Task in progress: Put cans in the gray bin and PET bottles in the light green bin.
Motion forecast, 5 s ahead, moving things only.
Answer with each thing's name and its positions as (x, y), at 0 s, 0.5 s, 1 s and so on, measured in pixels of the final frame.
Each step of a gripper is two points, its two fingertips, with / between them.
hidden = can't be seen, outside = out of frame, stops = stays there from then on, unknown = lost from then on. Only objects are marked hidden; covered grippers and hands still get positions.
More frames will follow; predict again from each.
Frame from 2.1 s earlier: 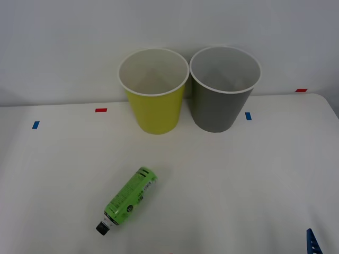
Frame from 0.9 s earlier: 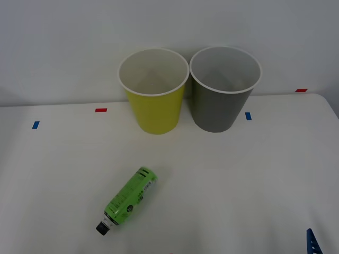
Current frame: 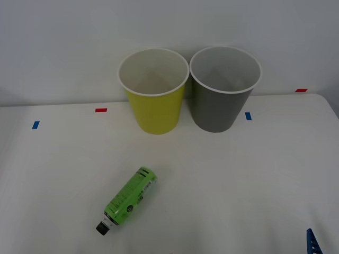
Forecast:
robot's left gripper: outside outside outside (77, 250)/(40, 235) (93, 223)/(60, 206) (101, 221)/(67, 204) (91, 209)/(60, 192) (93, 188)/(65, 174) (106, 194)/(77, 174) (116, 204)/(89, 179) (126, 207)/(98, 182)

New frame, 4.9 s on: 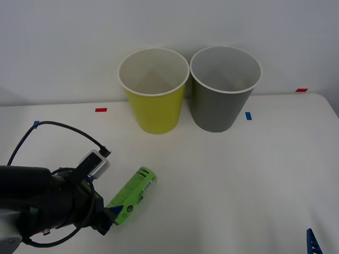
robot's left gripper: (120, 207)/(93, 181) (138, 207)/(111, 182) (146, 204)/(118, 179) (153, 201)/(125, 178) (157, 197)/(129, 175) (161, 195)/(131, 177) (160, 192)/(130, 174) (156, 191)/(127, 174) (156, 194)/(127, 177) (156, 196)/(128, 178) (154, 193)/(133, 179)

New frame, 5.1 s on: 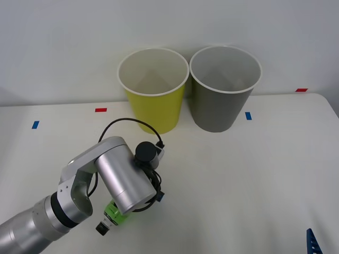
green PET bottle with black cap: (129, 199) (129, 200) (127, 191) (117, 178) (112, 167) (106, 136) (92, 93) (109, 58) (126, 23) (152, 16) (164, 10)
robot's left gripper: (153, 192)/(134, 180) (145, 187)/(141, 184) (144, 174)/(139, 171) (137, 161)/(133, 157) (136, 153)/(132, 149) (126, 122)/(121, 117) (111, 75)/(105, 71) (122, 26)/(115, 21) outside outside outside

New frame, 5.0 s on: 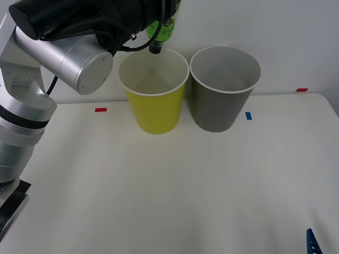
green PET bottle with black cap: (164, 10) (164, 12) (163, 15) (163, 22) (164, 48) (166, 74) (166, 90) stops
robot's left gripper: outside outside outside outside outside (183, 2)/outside (148, 24)/(106, 12) (111, 69)/(69, 59) (93, 91)/(52, 85) (77, 122)/(36, 118) (71, 166)/(30, 161)

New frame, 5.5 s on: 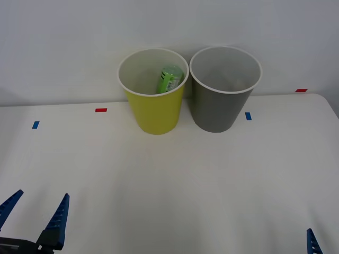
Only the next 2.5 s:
robot's left gripper: (64, 199)/(21, 195) (53, 227)/(8, 225) (51, 232)/(5, 231) stops

